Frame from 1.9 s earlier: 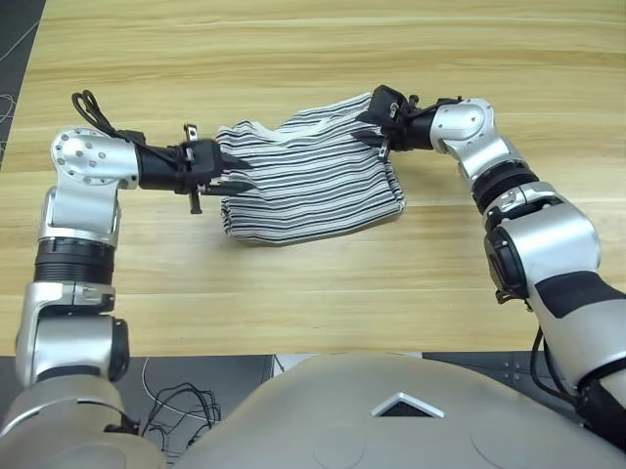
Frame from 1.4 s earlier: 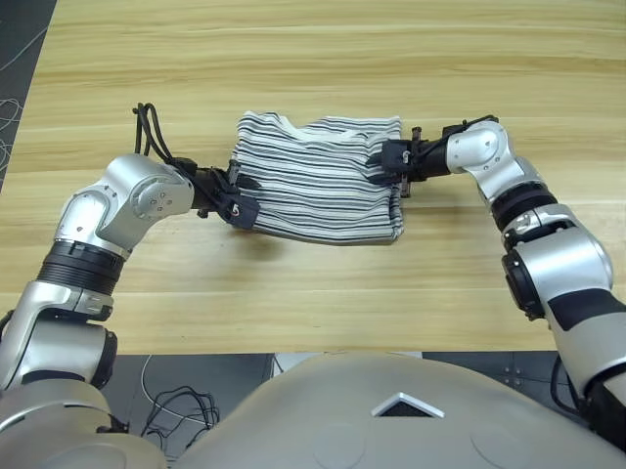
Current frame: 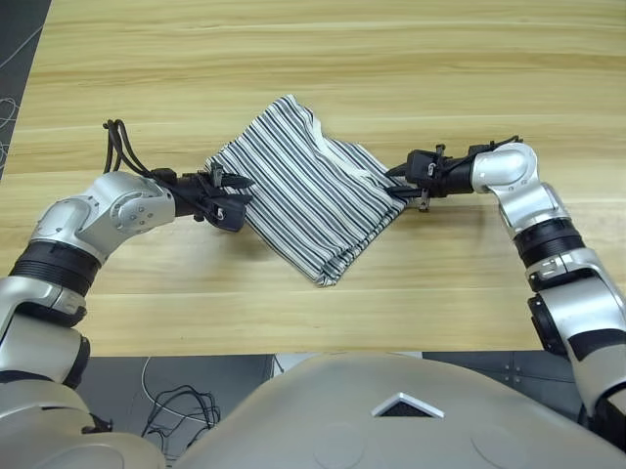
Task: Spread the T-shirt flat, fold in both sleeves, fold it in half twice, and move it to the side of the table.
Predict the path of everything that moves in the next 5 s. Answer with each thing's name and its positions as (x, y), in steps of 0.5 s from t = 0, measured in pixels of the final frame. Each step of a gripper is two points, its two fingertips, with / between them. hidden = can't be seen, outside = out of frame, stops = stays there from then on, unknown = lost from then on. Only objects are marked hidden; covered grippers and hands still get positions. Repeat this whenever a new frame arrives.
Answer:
black and white striped T-shirt: (307, 192) (315, 200) (322, 207) (324, 208) (324, 208) (324, 208) (324, 208) (323, 219) (322, 232) (320, 233) (319, 217)
left gripper: (255, 182)/(253, 197) (272, 179)/(268, 191) (289, 176)/(283, 184) (262, 215)/(255, 237) (247, 247)/(239, 279) (265, 251)/(257, 283) (283, 255)/(275, 287) (287, 271)/(281, 295) (288, 289)/(285, 303) (285, 280)/(284, 288) (275, 229)/(276, 238)
right gripper: (384, 174)/(383, 190) (382, 187)/(383, 204) (379, 200)/(382, 218) (393, 223)/(402, 247) (396, 240)/(411, 267) (379, 243)/(397, 271) (362, 247)/(382, 274) (367, 255)/(383, 277) (378, 264)/(388, 279) (382, 255)/(387, 265) (374, 217)/(377, 228)

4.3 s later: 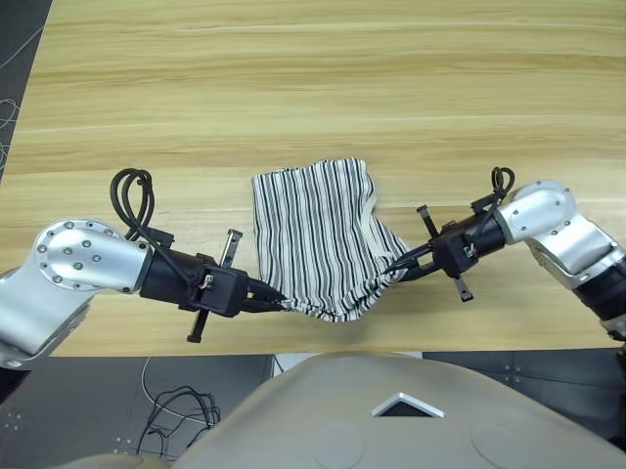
black and white striped T-shirt: (321, 239) (319, 223) (318, 207) (316, 191) (314, 188) (315, 188) (316, 188) (318, 189) (320, 173) (533, 153) (589, 144)
left gripper: (289, 300)/(287, 308) (279, 249)/(279, 258) (269, 198)/(272, 207) (259, 148)/(264, 157) (226, 113)/(235, 129) (238, 134)/(245, 150) (261, 168)/(264, 185) (279, 152)/(280, 173) (275, 138)/(280, 163) (236, 44)/(251, 49) (215, 9)/(234, 8)
right gripper: (384, 270)/(391, 280) (377, 232)/(381, 243) (370, 194)/(370, 206) (363, 156)/(360, 168) (374, 122)/(370, 139) (361, 135)/(357, 153) (341, 160)/(339, 178) (328, 164)/(327, 183) (308, 164)/(307, 181) (533, 165)/(533, 182) (399, 48)/(412, 38)

